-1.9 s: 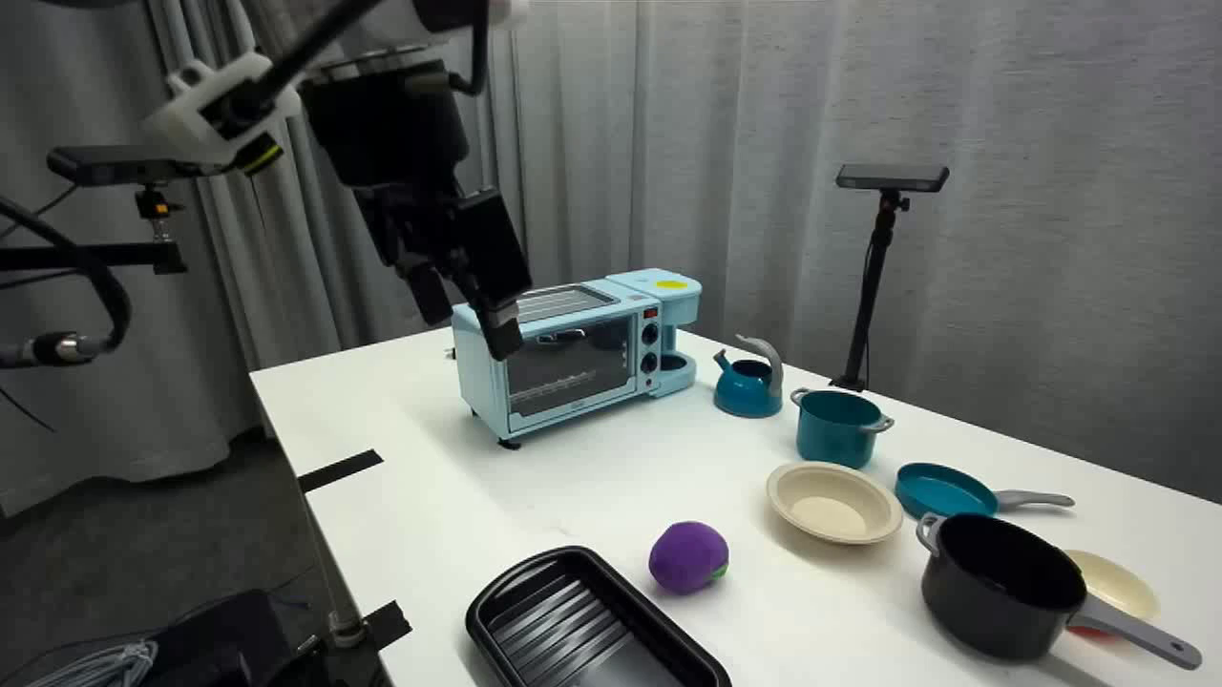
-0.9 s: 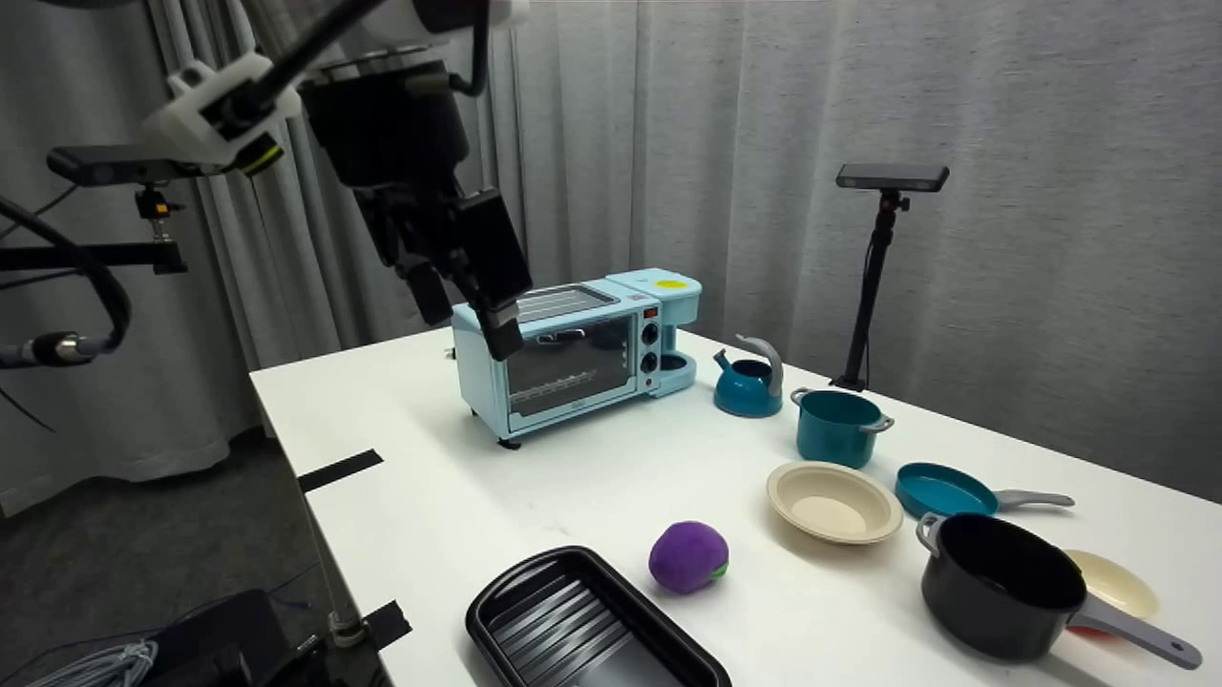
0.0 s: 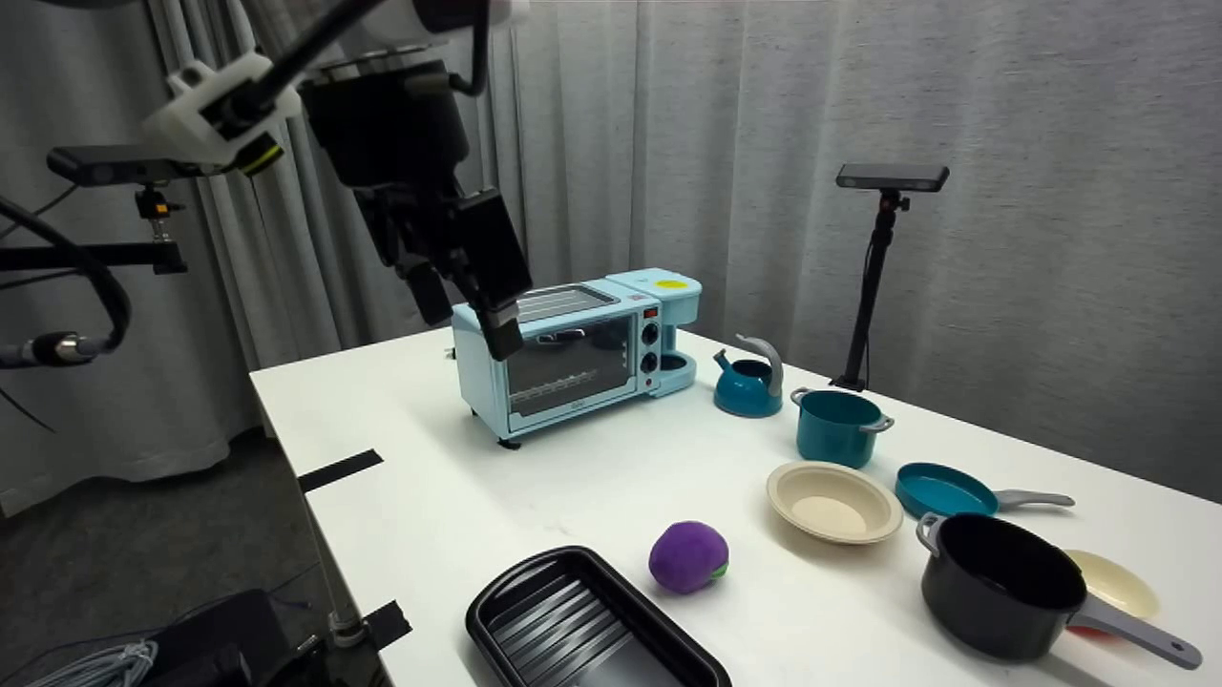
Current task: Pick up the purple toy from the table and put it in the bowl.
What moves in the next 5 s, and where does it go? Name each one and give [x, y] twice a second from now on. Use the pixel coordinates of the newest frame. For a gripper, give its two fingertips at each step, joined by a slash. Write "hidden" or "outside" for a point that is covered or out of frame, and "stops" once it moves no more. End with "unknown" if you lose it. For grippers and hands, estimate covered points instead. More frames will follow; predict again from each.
gripper: [508, 351]/[444, 321] [508, 356]/[444, 325] [502, 366]/[438, 334] [557, 378]/[487, 340] [691, 342]/[615, 313] [791, 357]/[719, 325] [815, 365]/[745, 334] [819, 406]/[752, 375] [823, 448]/[762, 416] [807, 482]/[752, 450] [798, 514]/[746, 480]

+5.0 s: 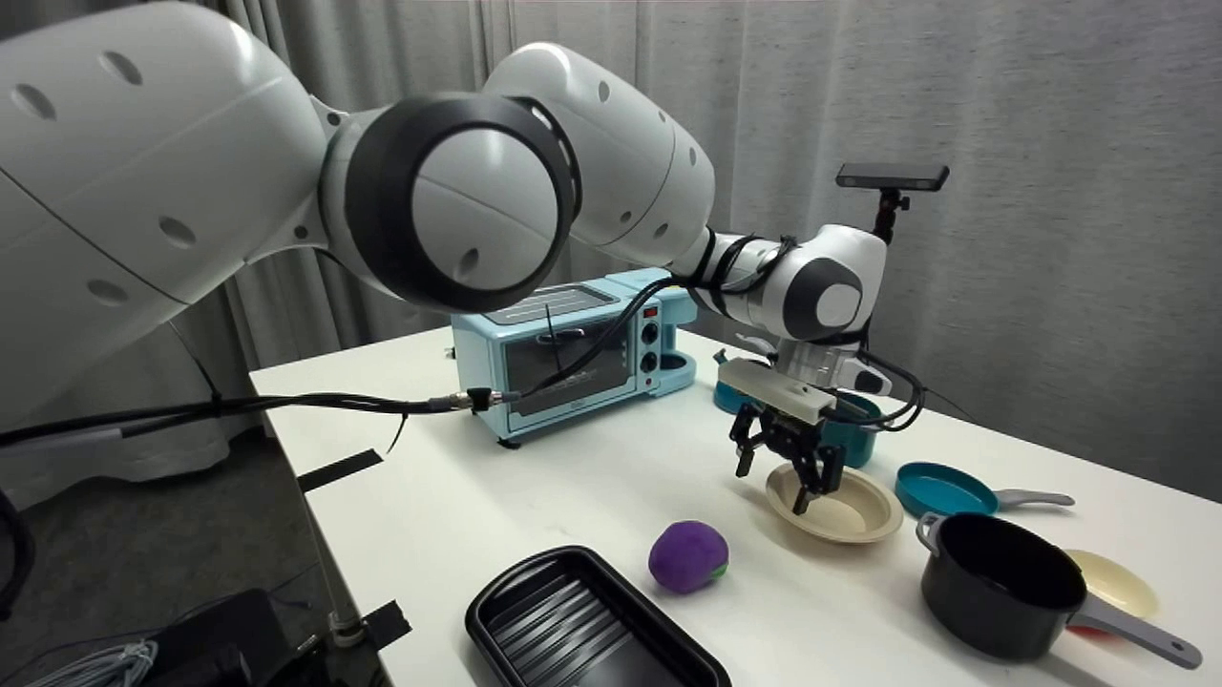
purple plush toy: [687, 557] [687, 557] [687, 557] [682, 560] [680, 561] [680, 561] [680, 561] [676, 560] [670, 550] [677, 488] [718, 458]
beige bowl: [833, 504] [814, 508] [800, 511] [759, 511] [740, 509] stops
gripper: [798, 514]/[746, 480] [777, 521]/[726, 486] [763, 525]/[710, 488] [728, 533]/[674, 494] [714, 521]/[655, 491] [721, 493]/[655, 470] [708, 528]/[637, 502] [714, 569]/[643, 542] [695, 560]/[657, 546] [693, 494]/[672, 488] [735, 464]/[715, 459]

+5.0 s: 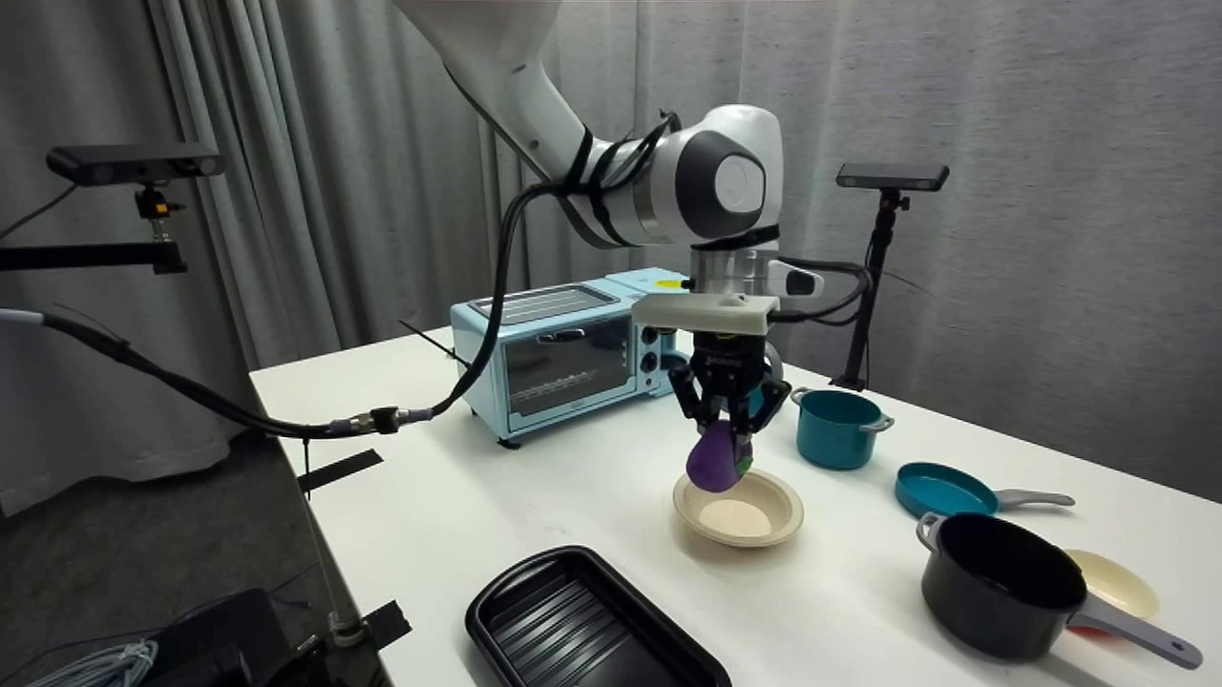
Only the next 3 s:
purple plush toy: [718, 458] [719, 474] [720, 490] [731, 495] stops
gripper: [735, 464]/[715, 459] [753, 482]/[735, 477] [738, 497]/[717, 489] [781, 494]/[723, 473] [781, 477]/[716, 454] [772, 469]/[707, 446] [771, 471]/[707, 448]

